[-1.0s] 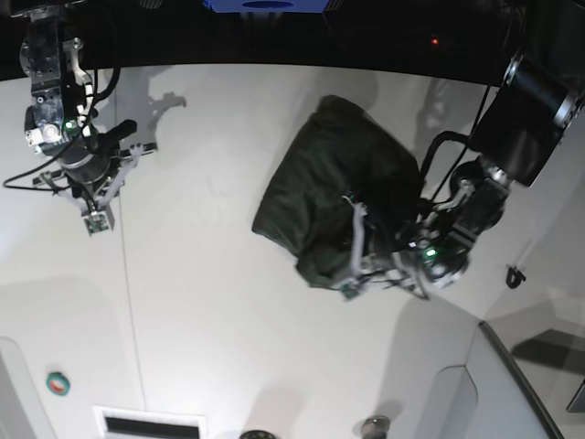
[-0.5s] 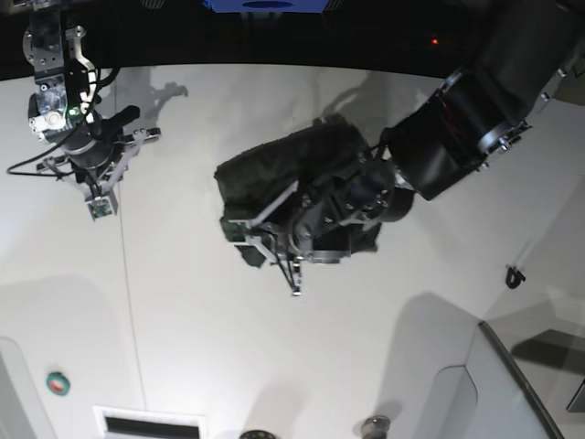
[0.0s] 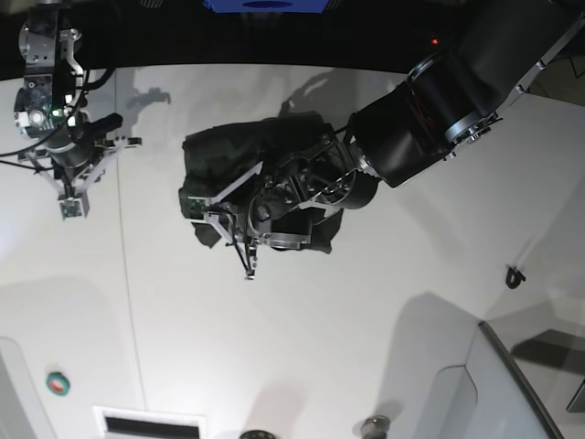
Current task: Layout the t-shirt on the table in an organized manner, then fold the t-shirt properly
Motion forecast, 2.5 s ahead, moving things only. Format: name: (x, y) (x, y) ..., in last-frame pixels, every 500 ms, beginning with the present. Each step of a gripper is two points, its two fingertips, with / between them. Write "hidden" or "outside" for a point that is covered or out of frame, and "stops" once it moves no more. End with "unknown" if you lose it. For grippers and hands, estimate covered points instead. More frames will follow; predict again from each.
robot's left gripper: (237, 214)/(238, 208) (237, 220)/(239, 205) (227, 292)/(234, 233) (390, 270)/(390, 269) (474, 5)/(474, 5) outside
robot's right gripper: (105, 183)/(102, 183) (105, 183)/(102, 183) (104, 182)/(102, 182) (86, 157)/(86, 157) (65, 15)/(65, 15) outside

